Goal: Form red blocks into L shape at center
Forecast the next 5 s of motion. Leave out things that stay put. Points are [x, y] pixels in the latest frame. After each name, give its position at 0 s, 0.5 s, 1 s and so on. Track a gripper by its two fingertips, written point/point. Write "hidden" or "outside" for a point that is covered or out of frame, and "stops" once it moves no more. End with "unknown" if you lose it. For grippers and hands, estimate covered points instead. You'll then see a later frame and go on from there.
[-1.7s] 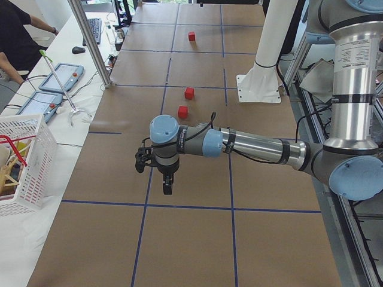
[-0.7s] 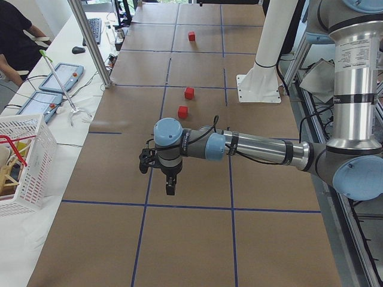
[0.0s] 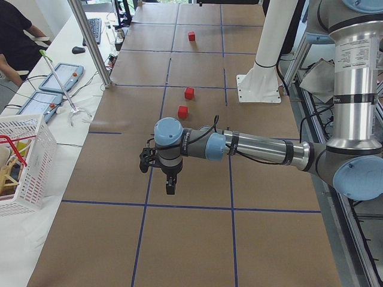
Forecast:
red block: [191, 36] [191, 36] [191, 36] [191, 36] [191, 36] [192, 41] [192, 48] [193, 55] [196, 69] [199, 80] [202, 83]
robot's right gripper: [201, 5]/[202, 0] [199, 7]/[199, 3] [195, 20]/[192, 15] [194, 33]/[191, 28] [193, 37]/[190, 31] [193, 37]/[192, 32] [191, 38]/[190, 35] [194, 57]/[194, 54] [198, 75]/[199, 71] [200, 83]/[201, 78] [202, 85]/[203, 80]

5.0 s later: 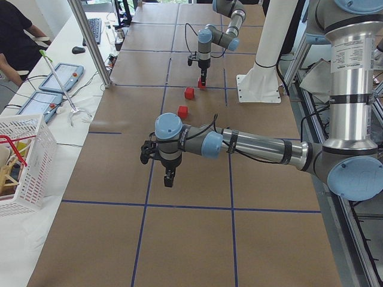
robot's left gripper: [171, 184]/[175, 165] [171, 184]/[175, 165] [171, 181]/[175, 162] [173, 146]/[180, 131] [187, 105]/[193, 93] [191, 97]/[196, 86] [190, 95]/[194, 85] [189, 96]/[193, 86] [189, 96]/[192, 88] [189, 96]/[191, 91] [188, 89]/[189, 83]
robot's right gripper: [202, 85]/[203, 81] [203, 86]/[204, 81] [202, 85]/[203, 78] [195, 65]/[197, 59] [194, 44]/[195, 39] [194, 41]/[196, 36] stops

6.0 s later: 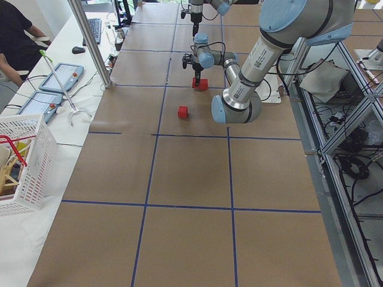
red block: [183, 112] [183, 112] [183, 112] [183, 112] [183, 112] [183, 112] [183, 112] [183, 112] [183, 112] [187, 104] [191, 97]
robot's left gripper: [197, 86]/[197, 81] [197, 87]/[197, 81] [197, 86]/[197, 79] [191, 82]/[192, 72] [177, 96]/[180, 86] [175, 109]/[179, 99] [178, 115]/[181, 104] [179, 116]/[182, 106] [180, 116]/[183, 108] [182, 112]/[183, 106] [187, 99]/[186, 93]

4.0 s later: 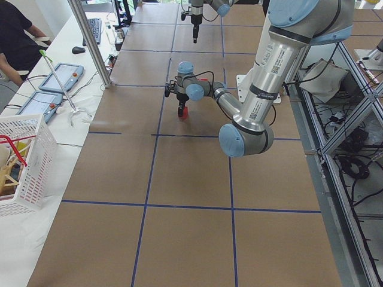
red block: [183, 112] [187, 104] [191, 96] [194, 91] stops
robot's left gripper: [181, 116]/[183, 108] [182, 112]/[183, 105] [188, 99]/[186, 93] [199, 94]/[192, 90] [199, 92]/[191, 90] [198, 93]/[190, 92] [197, 92]/[190, 91] [199, 92]/[191, 91] [200, 92]/[192, 91] [200, 92]/[193, 91] [203, 91]/[190, 89]

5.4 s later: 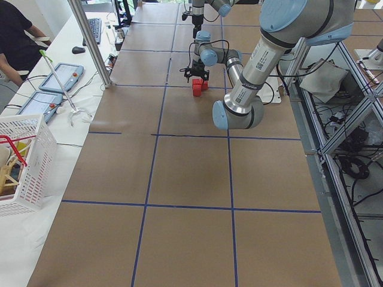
robot's left gripper: [202, 85]/[189, 83] [202, 84]/[189, 78] [200, 104]/[192, 95] [186, 127]/[185, 115] [172, 157]/[176, 141] [170, 184]/[176, 164] [172, 197]/[178, 177] [172, 197]/[178, 176] [171, 197]/[178, 176] [171, 197]/[178, 176] [169, 194]/[176, 173]
robot's right gripper: [195, 43]/[198, 38] [194, 41]/[197, 36] [195, 34]/[197, 29] [197, 21]/[198, 16] [198, 7]/[198, 2] [198, 1]/outside outside stops

